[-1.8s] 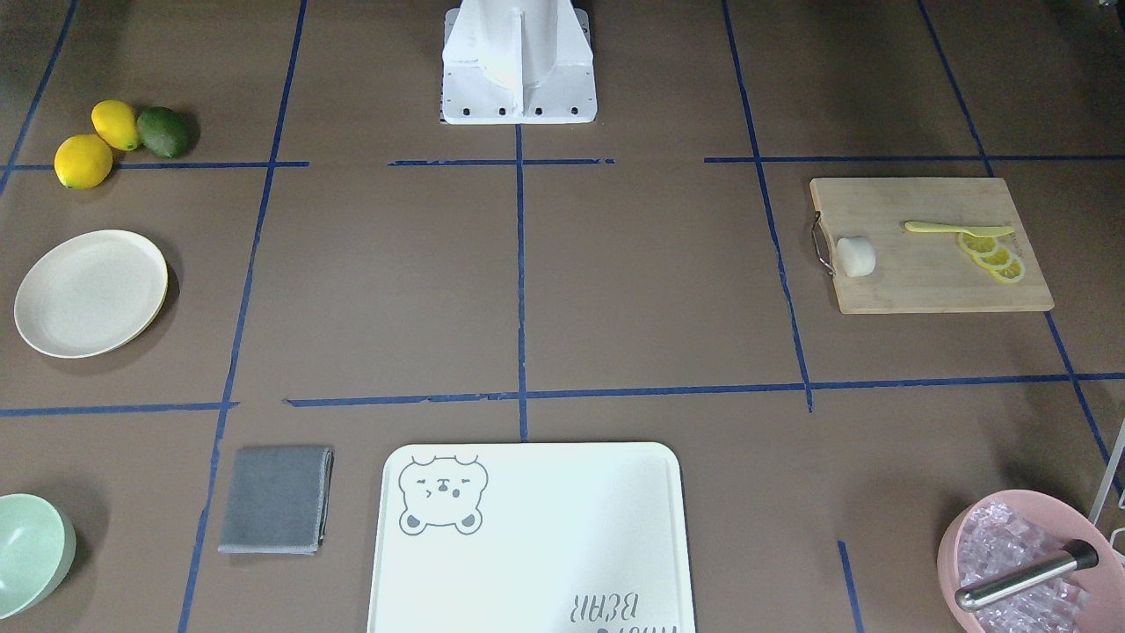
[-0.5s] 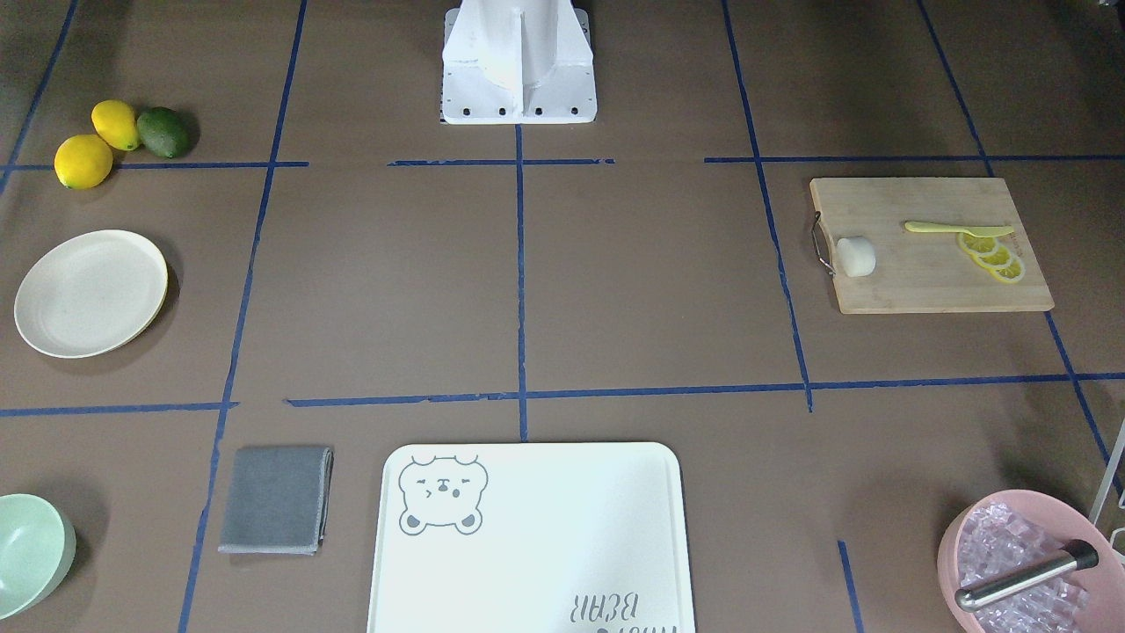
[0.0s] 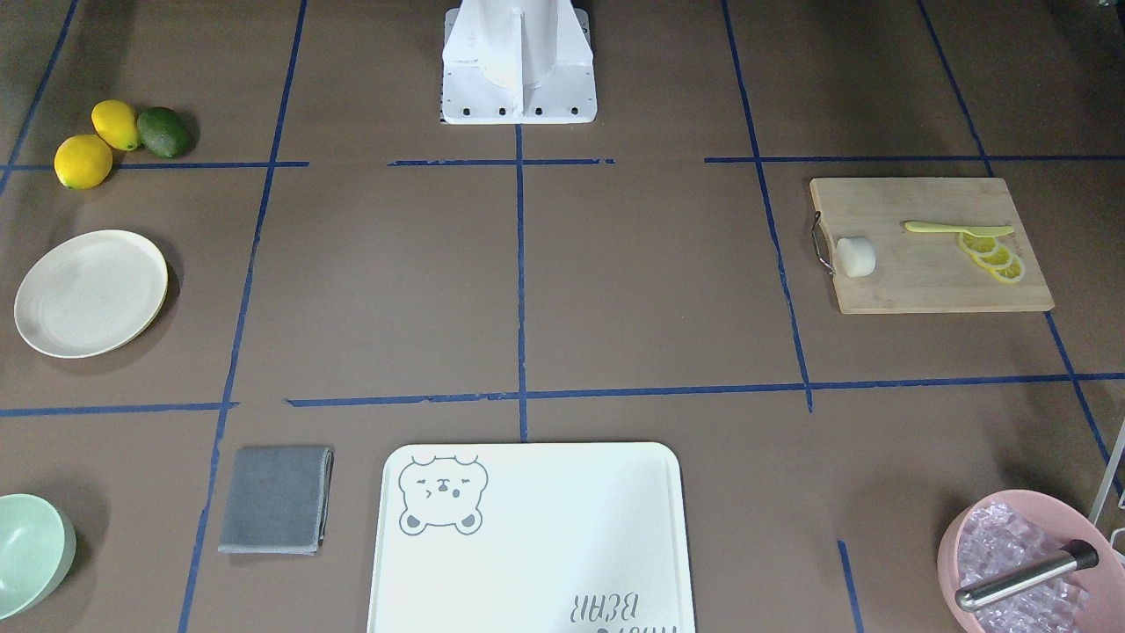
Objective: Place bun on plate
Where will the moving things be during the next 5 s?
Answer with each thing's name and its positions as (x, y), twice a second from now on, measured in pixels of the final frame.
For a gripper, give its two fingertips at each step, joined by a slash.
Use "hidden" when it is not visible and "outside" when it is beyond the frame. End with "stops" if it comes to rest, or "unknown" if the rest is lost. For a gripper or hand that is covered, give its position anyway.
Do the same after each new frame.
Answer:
white round plate: (91, 294) (94, 288) (97, 283) (100, 278) (150, 304) (273, 299) (408, 290) (526, 281) stops
robot's right gripper: outside (33, 276)/outside (48, 280)/(1, 289) (38, 291)/(32, 292) (147, 328)/(143, 329) (364, 313)/(362, 313) (457, 284)/(455, 285) (466, 280)/(454, 283) (452, 267)/(400, 273) (325, 286)/(255, 294) (91, 301)/(9, 320)

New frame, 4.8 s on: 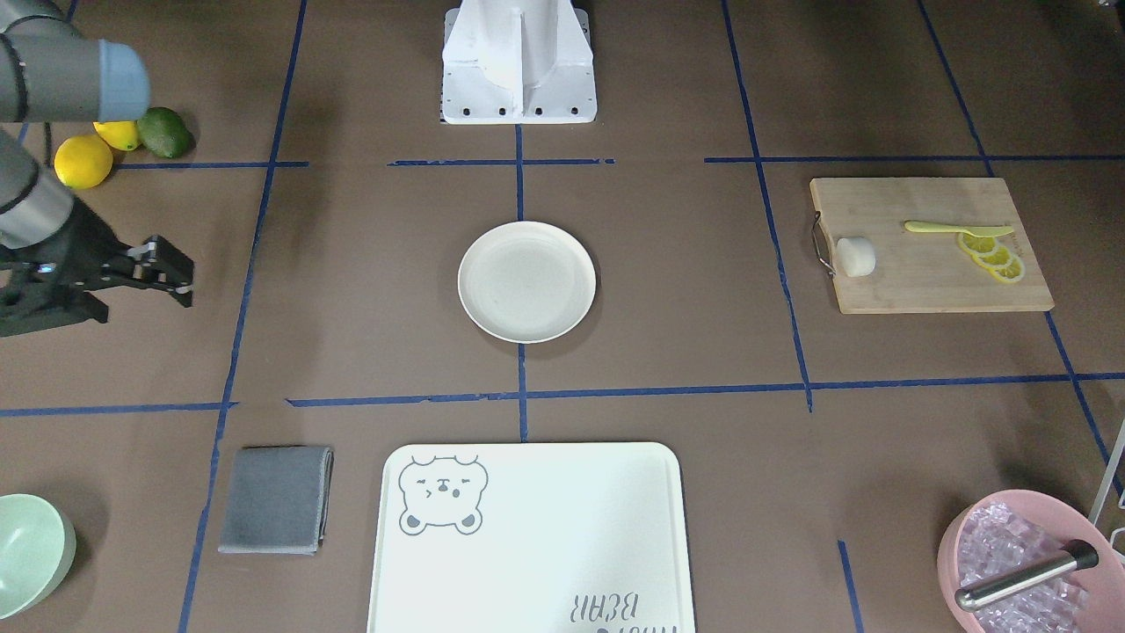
small white bun: (856, 257) (856, 257) (856, 257) (856, 257) (856, 257) (856, 257) (860, 258) (854, 260) (828, 265) (814, 267) hidden
robot's left gripper: outside outside outside (1056, 277)/(994, 263) (949, 281)/(891, 278) (897, 271)/(841, 270) (889, 266)/(837, 265) (867, 267)/(845, 266) (822, 273)/(803, 273) (674, 284)/(655, 285) (557, 280)/(537, 281)
robot's right gripper: (185, 300)/(108, 315) outside outside outside stops

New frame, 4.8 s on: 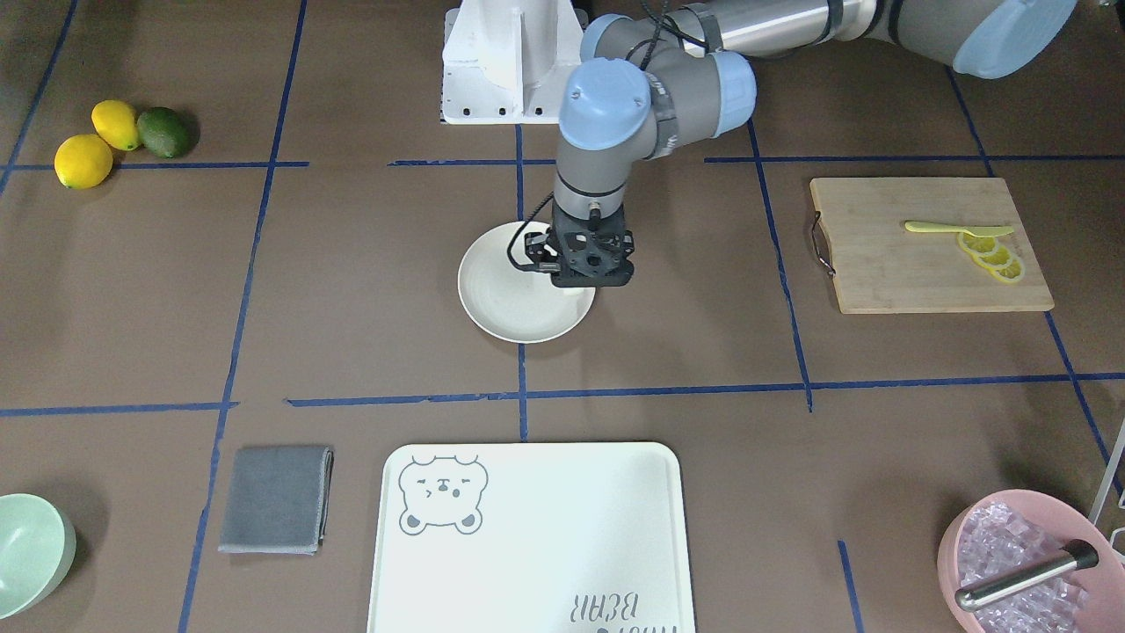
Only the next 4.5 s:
robot's left gripper: (584, 285)/(564, 285) (537, 282)/(518, 282) (538, 283)/(496, 281) (584, 279)/(522, 275) (773, 270)/(705, 256) (1063, 261)/(990, 246) outside/(1123, 209) outside stops

